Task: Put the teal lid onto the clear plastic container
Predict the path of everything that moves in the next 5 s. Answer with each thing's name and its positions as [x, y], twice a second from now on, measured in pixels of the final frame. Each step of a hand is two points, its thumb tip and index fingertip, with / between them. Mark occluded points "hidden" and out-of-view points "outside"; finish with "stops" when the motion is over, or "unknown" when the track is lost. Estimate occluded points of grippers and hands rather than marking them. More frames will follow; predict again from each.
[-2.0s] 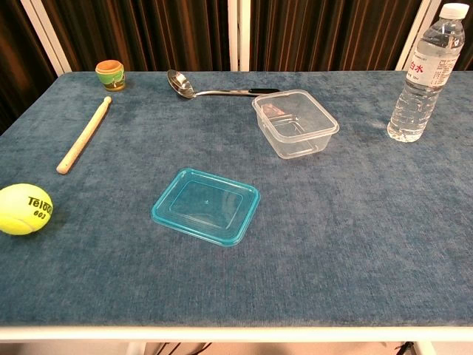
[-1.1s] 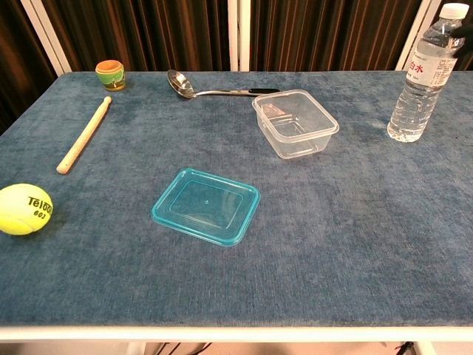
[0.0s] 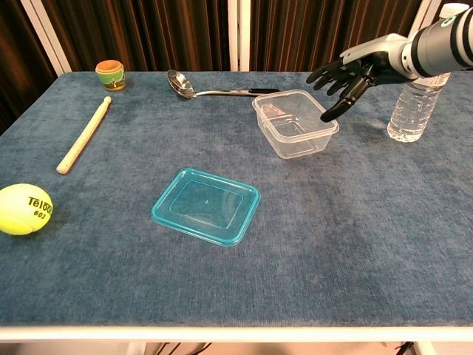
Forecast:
teal plastic lid: [206, 206] [206, 206] [206, 206] [206, 206] [206, 206] [206, 206] [206, 206] [203, 204] [195, 199] [214, 138] [258, 106]
clear plastic container: [295, 124] [276, 128] [264, 130] stops
left robot hand: outside outside outside [0, 152]/[52, 81] [110, 232]/[187, 151] [144, 229]/[208, 164] [159, 232]/[219, 172] [164, 232]/[221, 173] [155, 227]/[214, 166] [175, 169]/[228, 104] [227, 130]/[271, 80]
right robot hand: [323, 119]/[307, 81] [288, 128]/[271, 90] [271, 127]/[249, 84] [369, 84]/[342, 15] outside outside outside outside outside outside outside

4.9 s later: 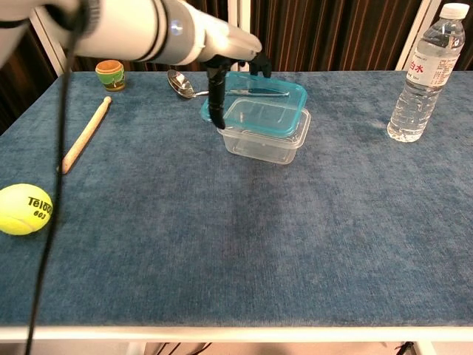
teal plastic lid: [255, 103] [271, 118] [268, 117] [265, 120] [263, 121] [263, 122] [263, 122] [262, 123] stops
left robot hand: [222, 128]/[268, 76] [243, 138]/[285, 95] [241, 135]/[281, 96] [239, 137]/[277, 98] [237, 139]/[275, 99] [238, 137]/[276, 94] [224, 145]/[264, 105] [221, 154]/[259, 113] [204, 160]/[252, 112] [202, 184]/[250, 138] [219, 179]/[267, 132]

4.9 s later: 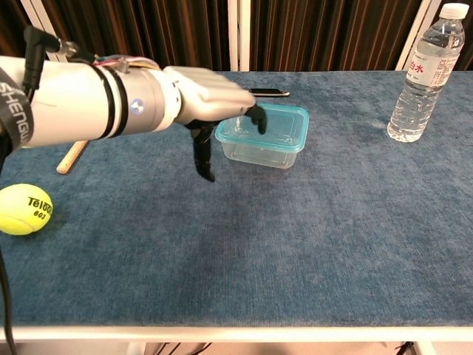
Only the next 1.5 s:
left robot hand: [213, 180]/[262, 133] [241, 171]/[285, 127] [254, 171]/[294, 127] [252, 169]/[290, 125]

